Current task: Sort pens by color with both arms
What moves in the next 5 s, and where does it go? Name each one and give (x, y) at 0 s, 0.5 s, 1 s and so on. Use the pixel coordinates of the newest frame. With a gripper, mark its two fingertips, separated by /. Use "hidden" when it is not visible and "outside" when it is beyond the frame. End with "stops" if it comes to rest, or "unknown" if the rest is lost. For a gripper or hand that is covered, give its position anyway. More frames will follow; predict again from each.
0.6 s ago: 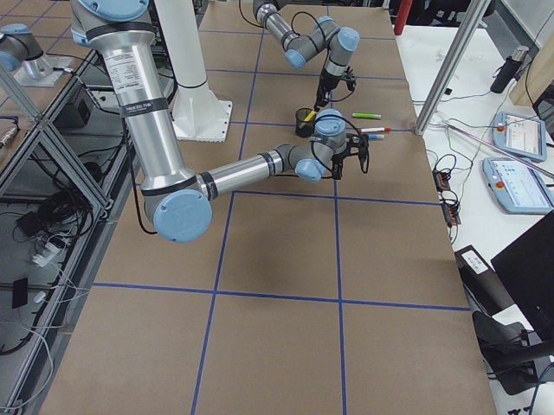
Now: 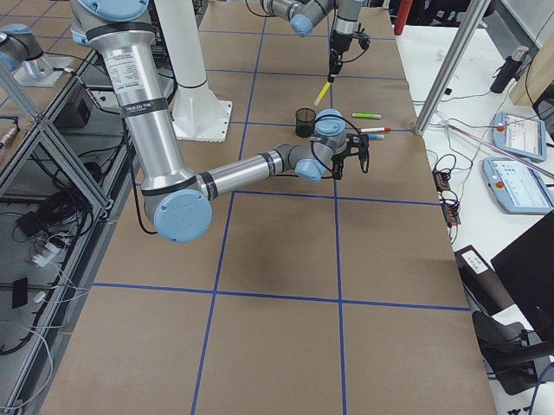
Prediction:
yellow marker pen: (323, 93) (344, 90) (365, 87) (381, 88) (376, 97) (372, 107) stops
robot's left gripper: (329, 81)/(330, 83) (347, 58)/(348, 59) (371, 54)/(372, 55) (375, 80)/(376, 80) (371, 85)/(373, 86) (351, 82)/(355, 87) (331, 54)/(331, 62) (321, 24)/(316, 32) (313, 16)/(309, 23) stops
robot's right gripper: (343, 153)/(340, 175) (344, 154)/(342, 176) (345, 154)/(343, 176) (346, 156)/(344, 178) (346, 157)/(344, 179) (345, 161)/(342, 183) (348, 182)/(347, 205) (348, 229)/(351, 255) (339, 259)/(345, 288) (334, 254)/(339, 282) (333, 254)/(339, 282)

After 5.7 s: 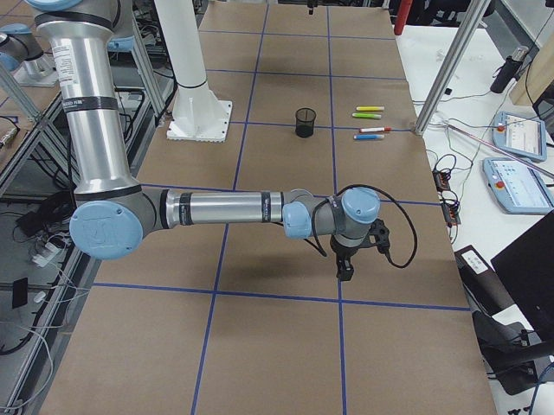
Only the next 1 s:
robot's left gripper: (314, 11)/(309, 17) (316, 2)/(311, 9) (318, 1)/(315, 8)
robot's right gripper: (334, 249)/(339, 276) (326, 249)/(332, 277) (318, 255)/(324, 284)

